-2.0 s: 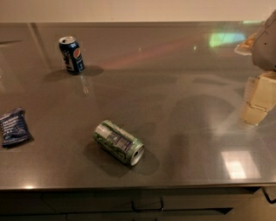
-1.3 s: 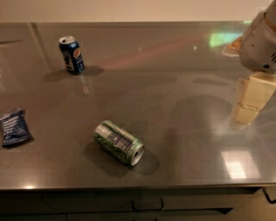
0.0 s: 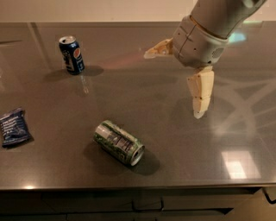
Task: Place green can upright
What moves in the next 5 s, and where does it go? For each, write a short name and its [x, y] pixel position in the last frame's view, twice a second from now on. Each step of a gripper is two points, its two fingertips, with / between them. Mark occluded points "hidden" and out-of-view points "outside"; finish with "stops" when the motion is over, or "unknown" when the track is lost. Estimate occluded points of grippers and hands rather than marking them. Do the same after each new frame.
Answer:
robot gripper: [144, 57]/[198, 118] [130, 67]/[196, 120] [115, 78]/[194, 122] [106, 101]/[187, 124] [97, 127]/[180, 122] [93, 147]/[174, 121] [91, 166]/[169, 124] [90, 173]/[164, 128] [89, 176]/[158, 131] [100, 171]/[148, 138] [108, 163]/[140, 139]

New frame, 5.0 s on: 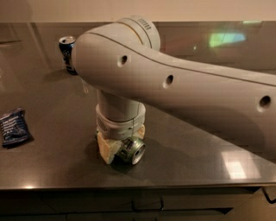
green can: [120, 142] [115, 139] [104, 129] [93, 111] [90, 97] [100, 86] [110, 79] [114, 81] [116, 84] [113, 84] [110, 82]
robot gripper: [108, 163]/[140, 139] [104, 158]/[135, 136] [90, 145]/[123, 131] [76, 124]/[112, 119] [72, 106]/[107, 110] [82, 87]/[109, 102] [95, 73]/[111, 96] [103, 73]/[108, 97] [111, 75]/[103, 97] [107, 73]/[97, 92] [102, 73]/[93, 88]

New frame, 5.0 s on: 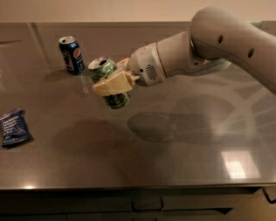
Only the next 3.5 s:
green can: [110, 82] [109, 85] [112, 88] [112, 91] [112, 93] [108, 97] [105, 98] [103, 99]
robot gripper: [102, 73]/[93, 88] [101, 74]/[93, 90] [104, 76]/[97, 92] [103, 79]/[97, 95] [103, 81]/[98, 98] [100, 84]/[95, 101] [97, 85]/[92, 104] [94, 86]/[90, 107]

